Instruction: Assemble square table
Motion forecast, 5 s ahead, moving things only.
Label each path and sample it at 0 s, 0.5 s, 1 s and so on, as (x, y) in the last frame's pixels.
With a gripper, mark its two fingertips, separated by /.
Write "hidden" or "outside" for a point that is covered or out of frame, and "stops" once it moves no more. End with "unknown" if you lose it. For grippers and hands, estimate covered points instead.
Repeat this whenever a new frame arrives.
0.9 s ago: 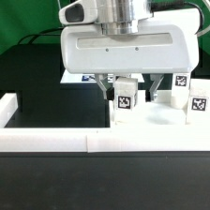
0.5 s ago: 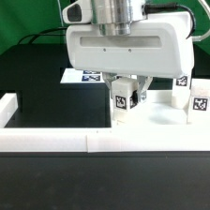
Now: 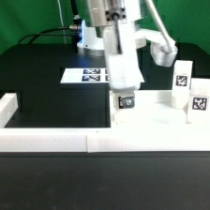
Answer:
gripper: (128, 99)/(131, 105) (129, 97)/(128, 107) (120, 98)/(145, 105) (110, 101)/(148, 103) (120, 101)/(134, 103) (125, 100)/(124, 106) (125, 98)/(122, 110) (119, 101)/(138, 109) (108, 104)/(147, 105) (118, 104)/(134, 106) (126, 102)/(131, 107)

